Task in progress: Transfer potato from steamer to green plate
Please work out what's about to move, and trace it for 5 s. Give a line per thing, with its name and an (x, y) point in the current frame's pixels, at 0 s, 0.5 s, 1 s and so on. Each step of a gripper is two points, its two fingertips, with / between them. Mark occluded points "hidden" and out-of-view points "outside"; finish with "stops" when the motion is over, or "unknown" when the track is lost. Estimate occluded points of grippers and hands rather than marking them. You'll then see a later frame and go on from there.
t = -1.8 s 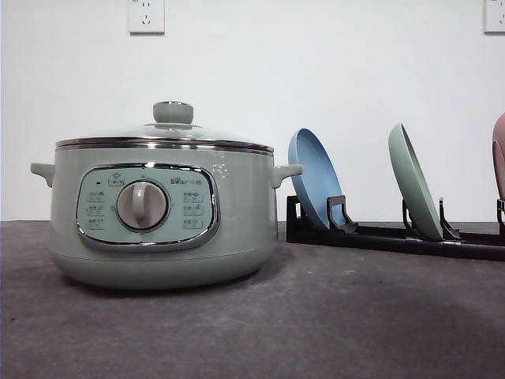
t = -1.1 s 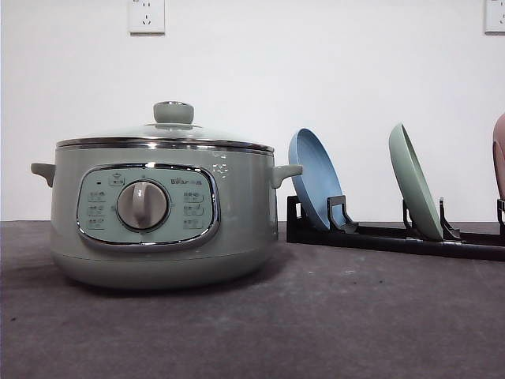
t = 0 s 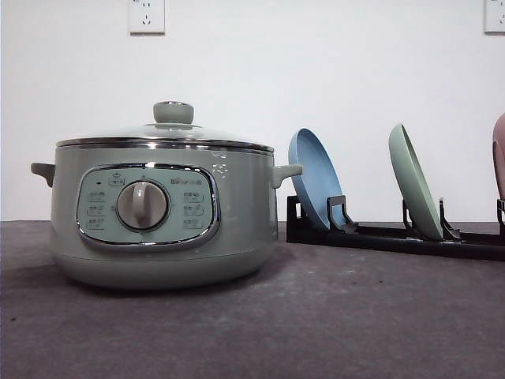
green plate: (416, 182) (416, 182) (416, 182) (416, 182) (416, 182) (416, 182) (416, 182) (410, 126) (412, 64) (439, 18) (461, 60)
robot's right gripper: outside outside outside (361, 46)/(406, 71) (363, 104)/(405, 123) (370, 129)/(396, 141) (386, 137)/(388, 137) (379, 131)/(380, 131) outside outside outside

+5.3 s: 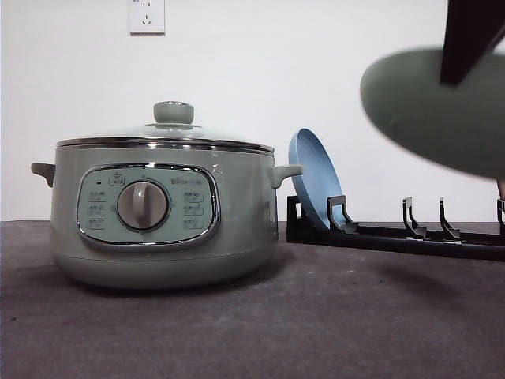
green plate: (462, 114) (442, 210) (431, 270) (427, 309) (426, 314) stops
robot's left gripper: outside outside outside outside outside outside outside outside (146, 47)/(192, 22) (191, 117)/(235, 105) (186, 137)/(230, 129)
robot's right gripper: (437, 87)/(438, 87) (402, 218)/(402, 218) (396, 316)/(396, 315) (366, 348)/(385, 317) (304, 216)/(349, 215) (359, 57)/(407, 83) (421, 18)/(466, 57) outside/(458, 11) outside stops

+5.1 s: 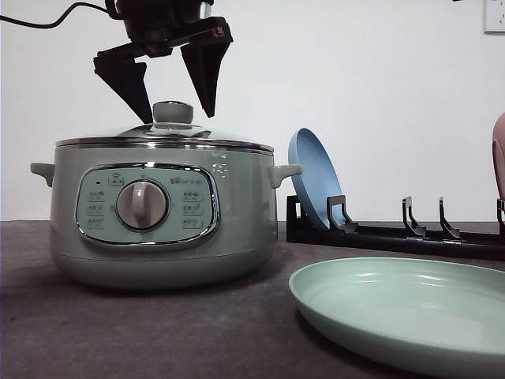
glass lid with green knob: (166, 134) (166, 134) (166, 113) (158, 80) (108, 76) (43, 81) (0, 84) stops
robot's left gripper: (187, 137)/(228, 129) (206, 133)/(206, 133) (204, 128)/(204, 128) (194, 63)/(195, 63) (128, 70)/(129, 70) (32, 74)/(33, 74) (13, 74)/(13, 74) stops
robot's right gripper: outside outside outside outside outside outside/(448, 19) outside/(398, 26) outside/(274, 34) (167, 100)/(201, 116) (151, 159)/(185, 167) (142, 193)/(179, 198)

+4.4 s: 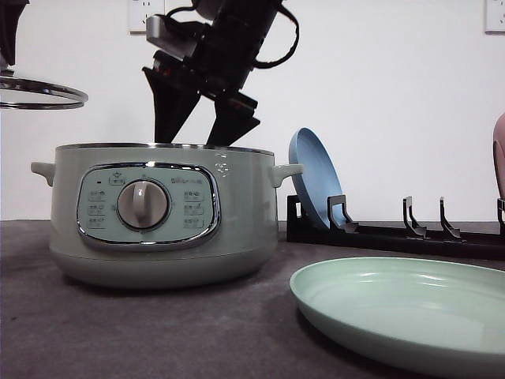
orange-brown potato: hidden hidden hidden hidden (216, 43) (295, 32) (419, 63) (447, 219) (430, 276) (422, 287) (421, 287)
robot's right gripper: (154, 152)/(188, 160) (143, 186)/(178, 192) (141, 217)/(178, 220) (151, 220)/(166, 222) (160, 127)/(176, 133) (253, 20)/(267, 30) (376, 69)/(390, 81) (401, 246)/(420, 250) (391, 298)/(412, 301) (375, 300)/(417, 307) (366, 109)/(417, 132)

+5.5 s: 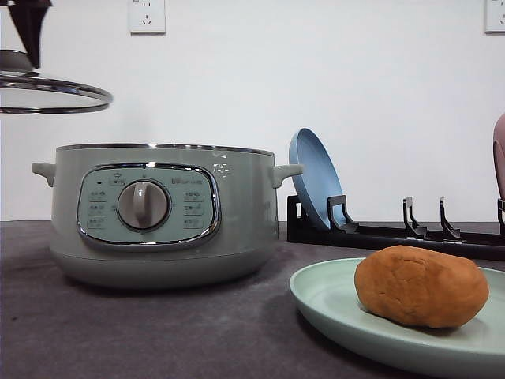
glass lid with green knob: (13, 88) (83, 85) (137, 78) (170, 80) (162, 101) (161, 117) (166, 126) (168, 133) stops
robot's left gripper: (34, 79)/(34, 79) (108, 78)/(108, 78) (188, 67)/(189, 66) (211, 62)/(211, 61) (202, 100)/(202, 99) (203, 115)/(203, 115) (203, 116)/(203, 116) (209, 132)/(209, 132) (210, 134)/(210, 134) (206, 135)/(206, 135) (205, 135)/(205, 135)

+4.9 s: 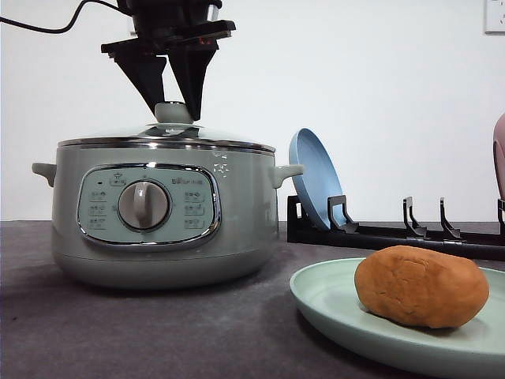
robot's left gripper: (205, 135)/(205, 135) (182, 139)/(222, 138) (161, 71)/(205, 63) outside outside outside outside outside outside outside outside

